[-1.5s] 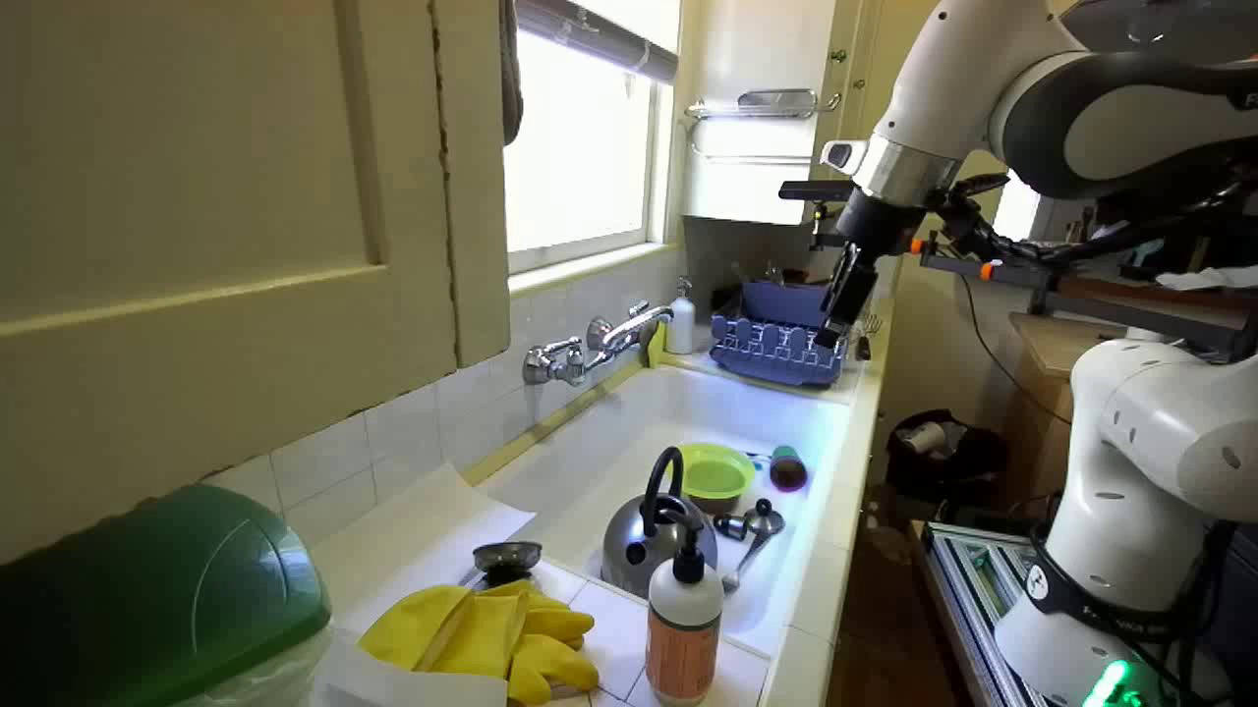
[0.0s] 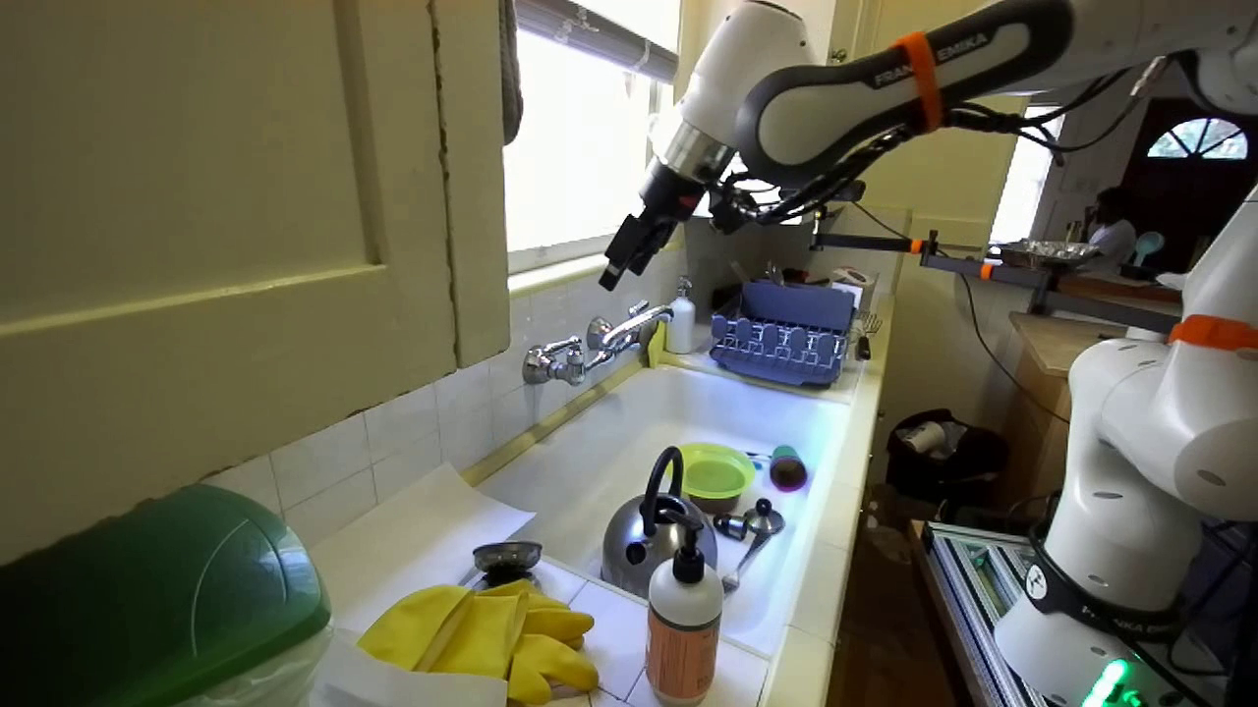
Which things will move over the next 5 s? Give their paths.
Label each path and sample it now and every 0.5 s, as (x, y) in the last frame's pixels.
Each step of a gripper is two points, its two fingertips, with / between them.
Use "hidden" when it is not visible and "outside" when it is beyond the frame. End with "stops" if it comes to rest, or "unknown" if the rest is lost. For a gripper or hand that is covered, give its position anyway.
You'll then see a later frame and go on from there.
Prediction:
gripper: (632, 273)/(607, 289) (612, 277)/(585, 290) (568, 293)/(546, 304) (533, 326)/(529, 328) (537, 339)/(537, 339) (551, 347)/(551, 347) (550, 345)/(550, 346) (554, 347)/(554, 348) (556, 347)/(556, 348) (568, 350)/(568, 350) (572, 352)/(572, 352)

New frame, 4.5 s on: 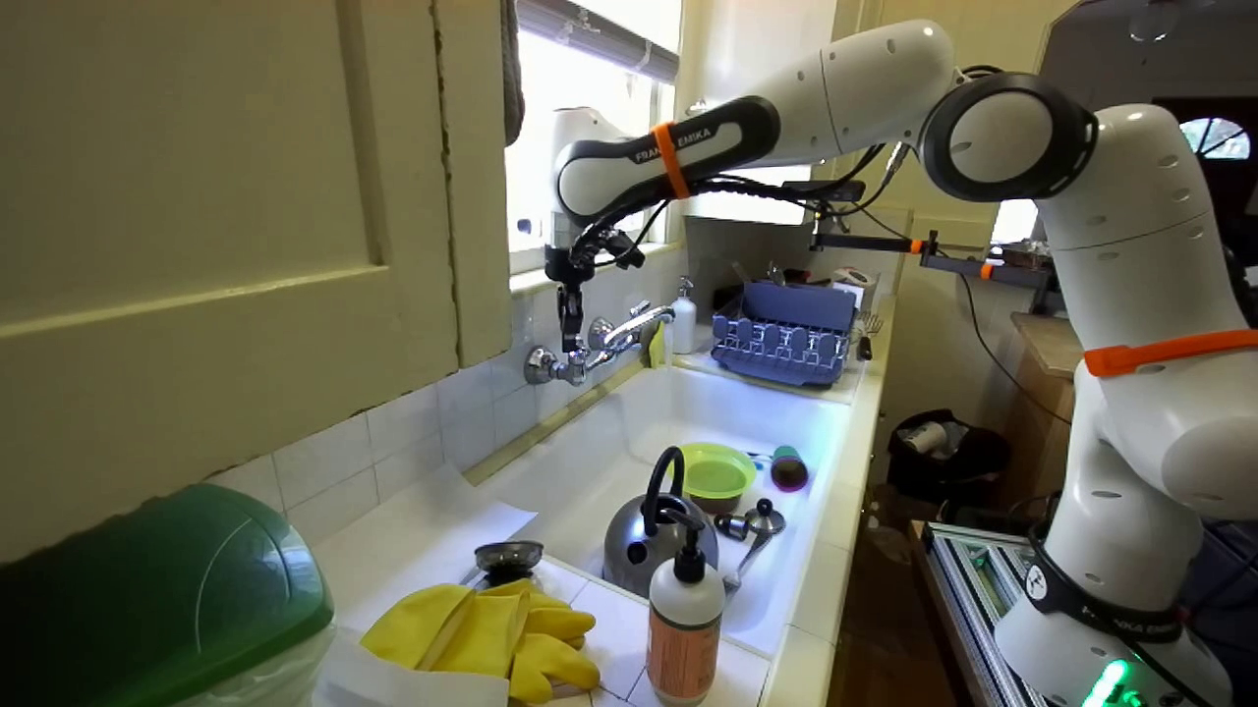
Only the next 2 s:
gripper: (569, 350)/(569, 350) (572, 352)/(572, 353) (578, 329)/(578, 330) (619, 288)/(609, 293) (653, 268)/(625, 279)

